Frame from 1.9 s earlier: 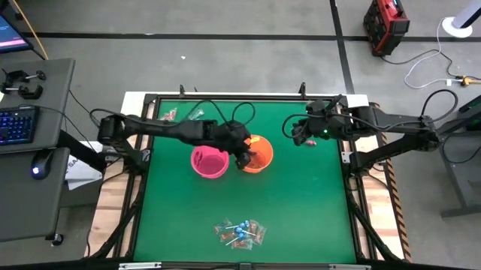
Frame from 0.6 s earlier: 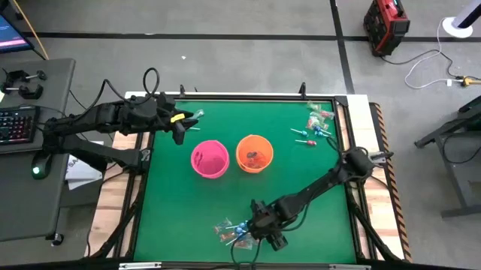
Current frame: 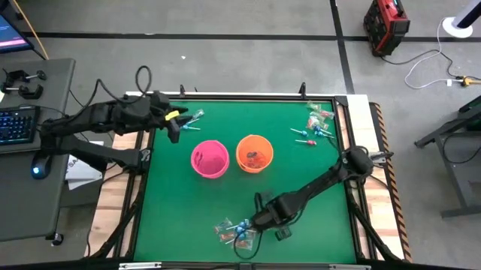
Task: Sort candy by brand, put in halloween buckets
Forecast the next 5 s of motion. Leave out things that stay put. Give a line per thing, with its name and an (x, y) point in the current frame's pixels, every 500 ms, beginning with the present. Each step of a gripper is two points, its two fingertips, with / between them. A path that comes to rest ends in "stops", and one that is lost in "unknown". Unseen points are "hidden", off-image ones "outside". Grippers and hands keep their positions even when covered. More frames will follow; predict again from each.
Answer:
wrapped red candy: (252, 235) (262, 168) (249, 160) stops
wrapped red candy: (313, 122) (313, 122) (313, 122) (313, 122) (313, 122) (311, 124) (304, 128) (279, 126) hidden hidden hidden
blue lollipop: (301, 132) (301, 132) hidden (301, 132) (301, 132) (301, 132) (298, 136) (295, 140) hidden hidden hidden
robot's left gripper: (187, 109)/(192, 116) (171, 99)/(177, 104) (173, 105)/(178, 110) (181, 107)/(186, 113) (195, 94)/(201, 97) (199, 97)/(205, 100) (167, 98)/(175, 102) (148, 105)/(156, 109) (163, 117)/(168, 121) (191, 119)/(194, 123) (189, 118)/(195, 122)
robot's right gripper: (271, 217)/(271, 216) (268, 163)/(268, 163) (254, 160)/(259, 153) (287, 126)/(297, 122) (303, 113)/(313, 114) (306, 120)/(316, 120) (303, 123)/(304, 123) (282, 115)/(282, 115) (256, 137)/(256, 137) (253, 146)/(259, 144) (270, 143)/(279, 137)

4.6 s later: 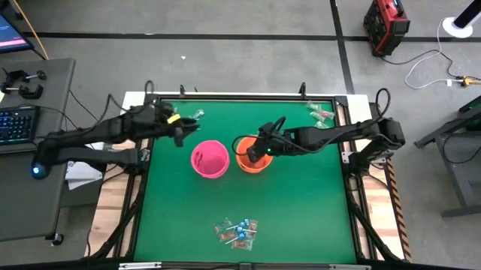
clear-wrapped candy: (196, 115) (196, 115) (196, 115) (196, 115) (207, 117) (218, 118) (230, 124) (243, 144) (253, 160) stops
robot's left gripper: (196, 122)/(199, 126) (183, 112)/(190, 116) (188, 115)/(194, 117) (195, 107)/(201, 110) (197, 112)/(202, 115) (200, 109)/(200, 109) (237, 132)/(237, 132) (254, 150)/(257, 154) (240, 172)/(240, 183) (221, 216)/(219, 227) (226, 223)/(227, 233)
robot's right gripper: (252, 147)/(259, 143) (277, 144)/(286, 138) (277, 158)/(285, 151) (273, 163)/(282, 160) (269, 163)/(278, 160) (273, 167)/(282, 163) (282, 166)/(291, 161) (286, 161)/(295, 155) (282, 164)/(290, 160) (270, 168)/(277, 165) (270, 170)/(277, 166)

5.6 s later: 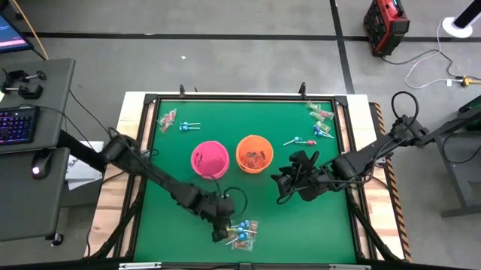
wrapped dark candy: (226, 226) (234, 203) (243, 180) (251, 157) stops
wrapped green candy: (314, 106) (314, 106) (314, 106) (314, 106) (314, 106) (314, 106) (297, 110) (274, 121) (251, 154) stops
robot's left gripper: (228, 221)/(228, 221) (250, 166)/(250, 166) (252, 149)/(254, 154) (233, 103)/(237, 109) (208, 75)/(212, 79) (207, 78)/(212, 84) (172, 66)/(176, 73) (161, 77)/(166, 84) (174, 94)/(176, 103) (179, 105)/(179, 112) (194, 112)/(195, 119)
robot's right gripper: (272, 175)/(279, 169) (270, 161)/(277, 156) (268, 142)/(276, 140) (294, 129)/(304, 129) (309, 100)/(318, 100) (307, 108)/(316, 107) (305, 100)/(305, 100) (263, 127)/(264, 127) (254, 153)/(257, 152) (251, 175)/(256, 165) (260, 228)/(260, 214)

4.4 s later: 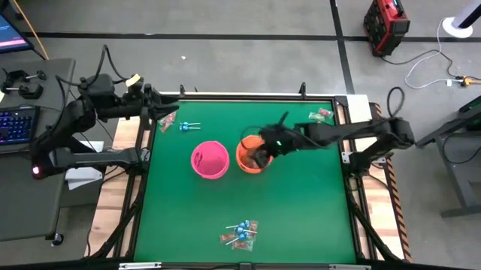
wrapped red candy: (253, 227) (253, 227) (253, 227) (253, 227) (253, 227) (254, 217) (254, 192) (255, 166) (255, 157) stops
robot's left gripper: (178, 100)/(179, 107) (191, 110)/(191, 117) (202, 121)/(203, 129) (202, 124)/(203, 132) (202, 124)/(202, 132) (201, 124)/(202, 132) (202, 120)/(204, 128) (207, 117)/(210, 125) (191, 96)/(199, 99) (174, 105)/(183, 108) (167, 113)/(176, 115)
robot's right gripper: (250, 159)/(257, 152) (263, 228)/(263, 214) (256, 232)/(251, 218) (254, 232)/(250, 223) (257, 232)/(257, 231) (268, 191)/(268, 191) (260, 152)/(260, 152) (253, 153)/(258, 142) (249, 128)/(257, 117) (250, 120)/(260, 111) (259, 129)/(268, 119)

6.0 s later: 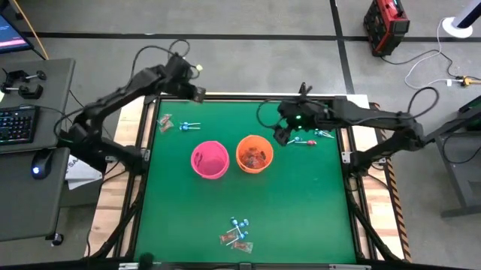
wrapped red candy: (228, 237) (228, 237) (228, 237) (228, 237) (228, 237) (228, 237) (230, 237) (223, 211) (251, 156) stops
robot's left gripper: (197, 95)/(197, 95) (244, 138)/(244, 138) (253, 148)/(257, 153) (231, 168)/(230, 179) (223, 221)/(217, 232) (224, 235)/(220, 247) (225, 240)/(224, 241) (219, 215)/(219, 215) (247, 161)/(247, 161) (247, 153)/(248, 159) (228, 115)/(228, 125)
robot's right gripper: (271, 127)/(280, 114) (280, 118)/(290, 106) (278, 122)/(288, 112) (276, 127)/(287, 120) (273, 135)/(284, 127) (271, 140)/(281, 131) (271, 140)/(282, 130) (272, 140)/(282, 130) (272, 133)/(284, 125) (274, 127)/(286, 122) (291, 124)/(305, 123)

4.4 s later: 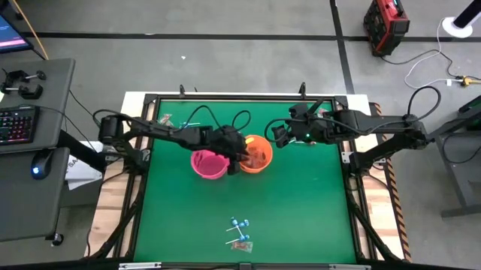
wrapped green candy: (317, 116) hidden (317, 116) (317, 116) hidden hidden hidden (256, 158) stops
robot's left gripper: (248, 156)/(249, 159) (235, 123)/(236, 133) (201, 85)/(205, 93) (200, 82)/(205, 90) (159, 74)/(164, 83) (155, 88)/(160, 96) (157, 89)/(162, 97) (163, 93)/(166, 99) (182, 101)/(185, 107) stops
robot's right gripper: (273, 128)/(285, 122) (289, 127)/(303, 126) (309, 116)/(322, 115) (308, 119)/(320, 117) (311, 112)/(312, 111) (262, 124)/(263, 124) (254, 153)/(257, 151) (256, 162)/(261, 153) (263, 230)/(260, 216) (253, 259)/(249, 244) (246, 258)/(246, 244)

